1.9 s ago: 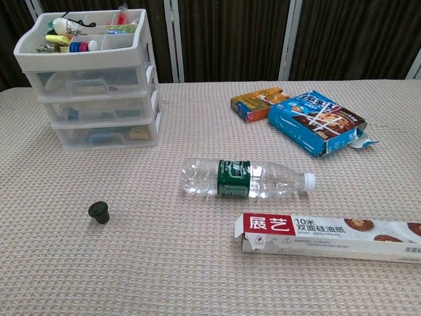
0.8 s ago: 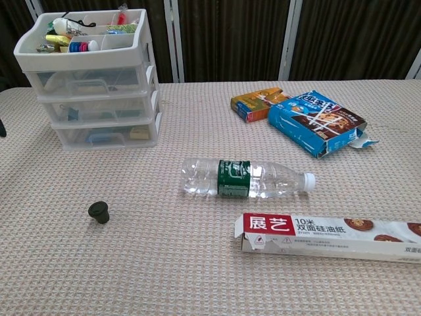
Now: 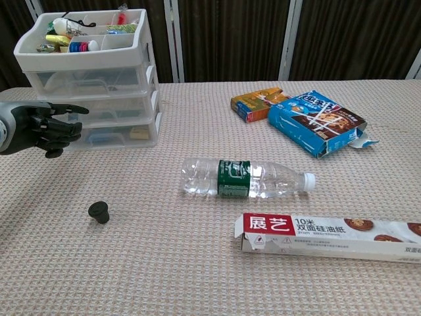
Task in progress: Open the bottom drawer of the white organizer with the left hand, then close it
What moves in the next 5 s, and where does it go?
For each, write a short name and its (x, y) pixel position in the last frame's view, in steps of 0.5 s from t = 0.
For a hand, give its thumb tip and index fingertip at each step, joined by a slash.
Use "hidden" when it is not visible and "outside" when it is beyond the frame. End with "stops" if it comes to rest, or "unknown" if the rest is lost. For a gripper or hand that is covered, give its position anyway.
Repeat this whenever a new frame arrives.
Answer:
translucent plastic drawer: (101, 103) (101, 103) (101, 103) (101, 103) (103, 104) (102, 106) (99, 115) (97, 117) (97, 117) (96, 119) (92, 126)
left robot hand: (80, 127)/(89, 111) (94, 136)/(101, 122) (109, 128)/(117, 120) (101, 129)/(108, 118) (108, 132)/(120, 124) (107, 135)/(120, 127) (86, 149)/(107, 145) (59, 137)/(84, 126) (53, 128)/(78, 111) (55, 130)/(75, 115) (57, 141)/(73, 138)

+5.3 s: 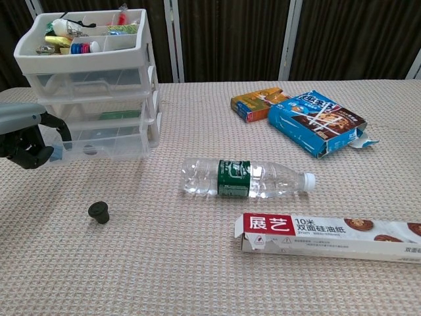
small black capsule cup: (99, 212) (99, 212) (99, 212) (99, 212) (99, 212) (99, 212) (100, 211) (104, 188) (105, 121) (101, 114) (94, 140)
left robot hand: (52, 148)/(68, 147) (47, 145)/(74, 114) (45, 165)/(85, 107) (55, 213)/(92, 172) (75, 223)/(100, 194) (89, 222)/(107, 202) (96, 217)/(108, 206) (99, 194)/(112, 182) (100, 127)/(113, 115) (96, 118)/(108, 99) (80, 134)/(109, 91)

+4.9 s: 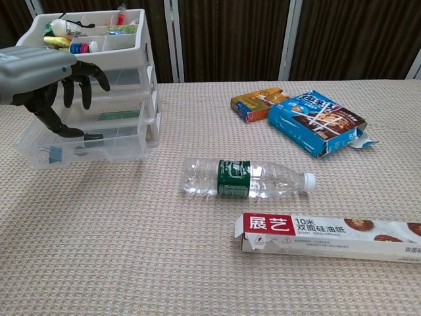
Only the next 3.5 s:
small black capsule cup: (93, 140) (95, 142) (96, 144) (97, 142) (99, 131) (104, 117) (106, 112) (107, 113)
translucent plastic drawer: (87, 132) (87, 132) (87, 132) (87, 130) (91, 120) (97, 109) (100, 104) (100, 104)
left robot hand: (84, 134)/(108, 90) (46, 164)/(102, 125) (3, 214)/(89, 181) (14, 214)/(97, 188) (34, 199)/(108, 170) (37, 184)/(104, 152) (33, 179)/(95, 136) (28, 187)/(82, 120)

